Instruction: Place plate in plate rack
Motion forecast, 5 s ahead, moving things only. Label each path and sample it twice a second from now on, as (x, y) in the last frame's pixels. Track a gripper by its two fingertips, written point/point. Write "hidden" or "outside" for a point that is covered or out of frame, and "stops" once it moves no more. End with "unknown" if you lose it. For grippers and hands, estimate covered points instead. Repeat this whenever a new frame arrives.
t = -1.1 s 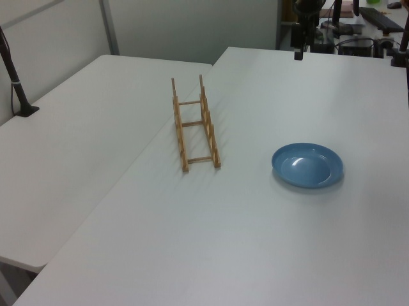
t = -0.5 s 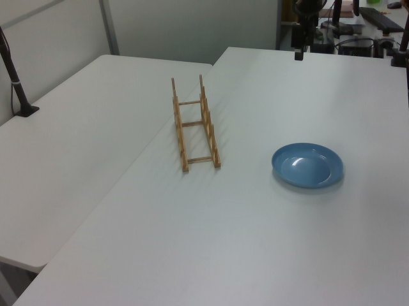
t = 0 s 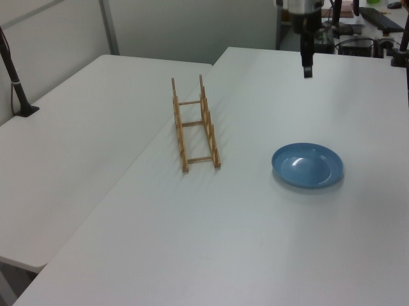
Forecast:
blue plate: (307, 165) (307, 165) (307, 165) (305, 163) (295, 148) (265, 108) (223, 65) (203, 53) (194, 76) (190, 84) (188, 96)
gripper: (309, 66)/(309, 80) (304, 117)/(311, 130) (300, 140)/(304, 149) (299, 144)/(300, 146) (291, 127)/(292, 128) (267, 79)/(267, 80) (242, 42)/(241, 43) (230, 35)/(229, 36) (221, 57)/(220, 58) (216, 65)/(215, 66) (213, 76)/(212, 77)

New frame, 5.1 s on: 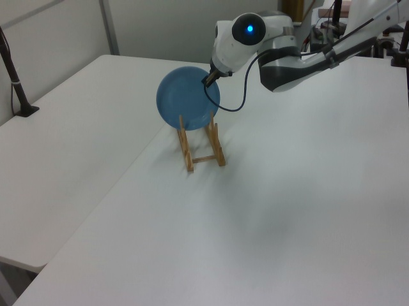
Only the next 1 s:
gripper: (214, 77)/(212, 79) (218, 73)/(207, 85) (224, 64)/(202, 80)

